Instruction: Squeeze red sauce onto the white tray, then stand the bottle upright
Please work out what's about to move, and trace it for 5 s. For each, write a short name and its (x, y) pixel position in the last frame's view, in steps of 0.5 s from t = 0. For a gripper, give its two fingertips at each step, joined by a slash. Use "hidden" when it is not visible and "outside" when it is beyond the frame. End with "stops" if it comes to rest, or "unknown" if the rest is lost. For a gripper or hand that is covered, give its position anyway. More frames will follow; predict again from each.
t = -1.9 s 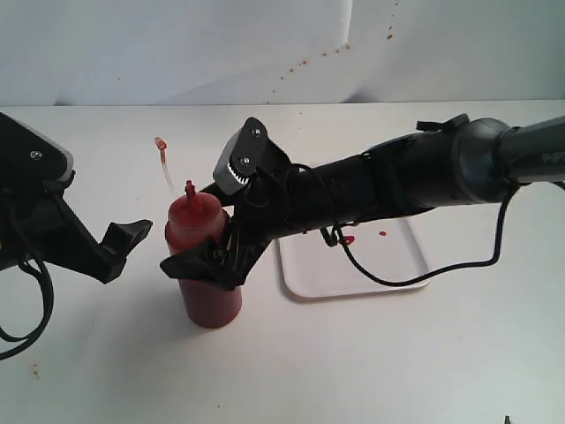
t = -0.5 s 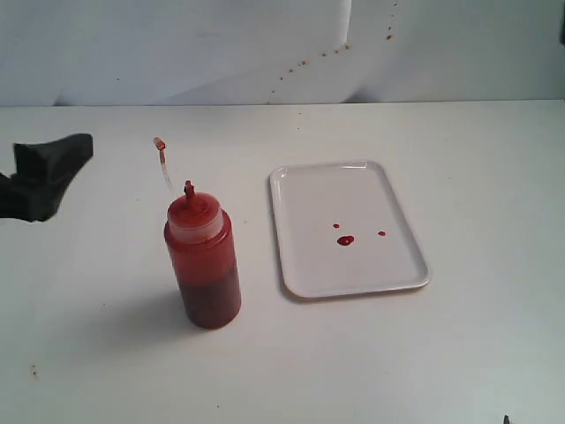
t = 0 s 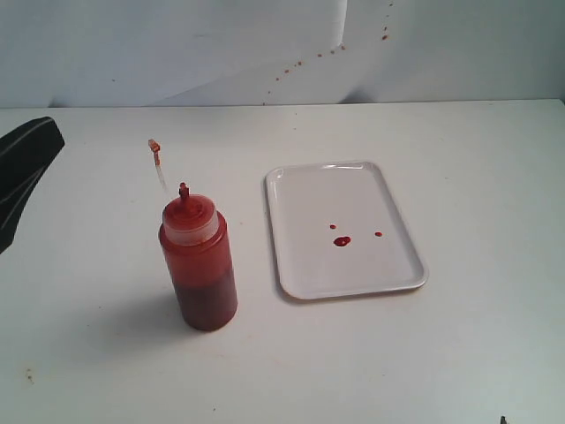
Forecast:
red sauce squeeze bottle: (199, 262) (196, 264) (185, 269) (175, 274) (164, 279) (174, 282) stops
robot's left gripper: outside/(53, 129) outside/(53, 130) outside/(57, 142) outside/(60, 151) outside/(65, 167) outside/(67, 179) outside/(47, 179) outside outside outside outside

